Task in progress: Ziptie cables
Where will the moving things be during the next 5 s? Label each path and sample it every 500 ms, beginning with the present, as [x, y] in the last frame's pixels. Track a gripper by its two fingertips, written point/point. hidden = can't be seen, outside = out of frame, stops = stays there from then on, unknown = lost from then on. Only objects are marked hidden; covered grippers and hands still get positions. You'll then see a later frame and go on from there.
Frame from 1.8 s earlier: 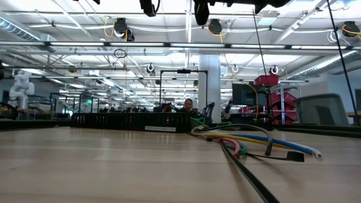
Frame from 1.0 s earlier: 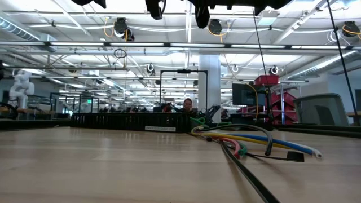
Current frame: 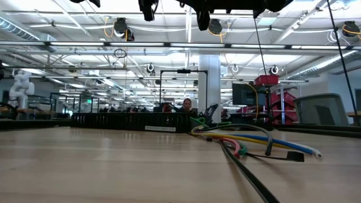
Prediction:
robot's right gripper: outside outside outside [171, 1]/[171, 1] outside outside outside [171, 3]/[171, 3] [169, 5]/[169, 5] [169, 3]/[170, 11] [169, 3]/[170, 11]

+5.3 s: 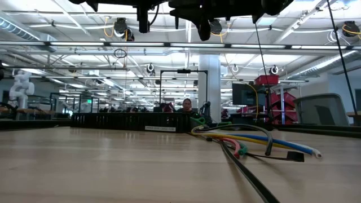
looped black zip tie: [177, 7] [177, 5] [177, 3] [174, 4] [171, 5] [170, 4] [171, 6] [151, 74] [127, 142] [117, 144] [115, 145]
robot's left gripper: outside outside outside outside outside outside outside outside [158, 7]/outside [145, 56]/[150, 44] [144, 61]/[150, 50]
robot's right gripper: [169, 5]/[170, 12] [170, 10]/[170, 10] [170, 10]/[170, 10] [171, 19]/[171, 19] [171, 27]/[171, 27] [171, 29]/[171, 29] [171, 28]/[171, 28] [178, 48]/[181, 53] [218, 50]/[221, 57] [256, 85]/[259, 88] [235, 113]/[236, 117]

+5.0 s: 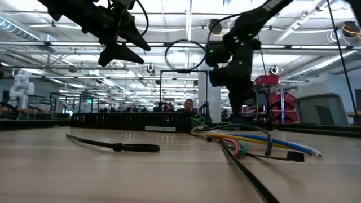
bundle of coloured cables: [251, 139] [251, 139] [251, 139] [251, 139] [251, 139] [255, 140] [265, 142] [266, 138] stops
long black zip tie: [245, 170] [245, 170] [245, 170] [244, 170] [243, 170] [232, 171] [186, 171] [168, 167] stops
black zip tie: [262, 155] [262, 155] [262, 155] [263, 155] [263, 155] [262, 157] [252, 159] [249, 152] stops
robot's left gripper: [144, 61]/[150, 50] [144, 59]/[151, 47] [145, 59]/[150, 47] [145, 57]/[150, 45] [145, 56]/[149, 43] stops
robot's right gripper: [235, 113]/[236, 117] [200, 102]/[209, 107] [199, 112]/[207, 115] [202, 118]/[213, 121] [198, 125]/[212, 130] [209, 129]/[215, 130] [226, 122]/[227, 122] [211, 86]/[211, 86] [211, 88]/[215, 89] [205, 116]/[221, 118] [208, 117]/[222, 119]

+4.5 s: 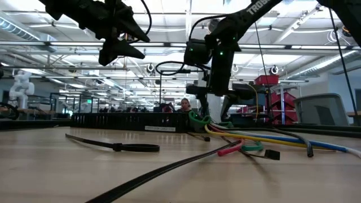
bundle of coloured cables: [267, 139] [267, 139] [267, 139] [269, 139] [271, 140] [272, 140] [272, 138] [271, 129] [285, 112] [321, 99] [334, 103]
long black zip tie: [168, 167] [168, 167] [168, 167] [162, 167] [158, 167] [157, 167] [148, 167] [158, 160] [188, 149] [198, 147] [200, 145]
black zip tie: [250, 153] [250, 153] [250, 153] [250, 154] [250, 155] [250, 155] [248, 154] [246, 148] [247, 141] [254, 139] [238, 137]
robot's left gripper: [144, 56]/[149, 42] [144, 56]/[149, 41] [144, 56]/[148, 41] [144, 56]/[148, 41] [144, 56]/[148, 42] [144, 56]/[148, 42] [144, 56]/[148, 42] [145, 56]/[150, 42] [146, 56]/[149, 43] [144, 49]/[141, 38] [109, 85]/[96, 79]
robot's right gripper: [205, 116]/[221, 118] [208, 117]/[222, 119] [210, 122]/[224, 124] [220, 129]/[235, 130] [215, 129]/[230, 132] [218, 132]/[230, 134] [220, 134]/[222, 134] [216, 109]/[218, 109] [233, 60]/[234, 60] [289, 23]/[288, 25] [287, 47]/[285, 51]

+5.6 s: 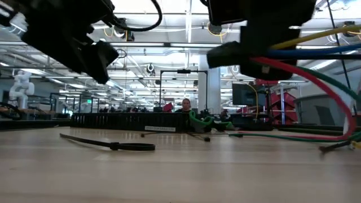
looped black zip tie: [109, 144] [109, 144] [109, 144] [109, 144] [108, 130] [105, 107] [101, 74] [97, 42] [96, 27] [92, 32] [90, 29]
bundle of coloured cables: [327, 99] [330, 101] [333, 104] [336, 107] [334, 107] [326, 107] [294, 105] [262, 104] [238, 100] [233, 99] [228, 96]
long black zip tie: [172, 134] [167, 133] [162, 133] [157, 133] [157, 133] [160, 133] [170, 133] [179, 133] [185, 133] stops
robot's left gripper: [104, 82]/[83, 72] [89, 126]/[64, 126] [107, 130]/[80, 136] [109, 157]/[81, 168] [82, 169]/[82, 169] [98, 94]/[98, 94] [129, 1]/[129, 1] [122, 25]/[122, 25] [115, 29]/[115, 29] [112, 30]/[112, 30] [115, 29]/[115, 29]
robot's right gripper: [247, 62]/[247, 67] [308, 71]/[307, 76] [311, 74]/[309, 78] [309, 73]/[307, 77] [301, 74]/[299, 78] [257, 74]/[257, 77] [173, 53]/[175, 56] [162, 37]/[163, 40] [153, 32]/[154, 35] [153, 34]/[154, 36] [150, 25]/[151, 28]

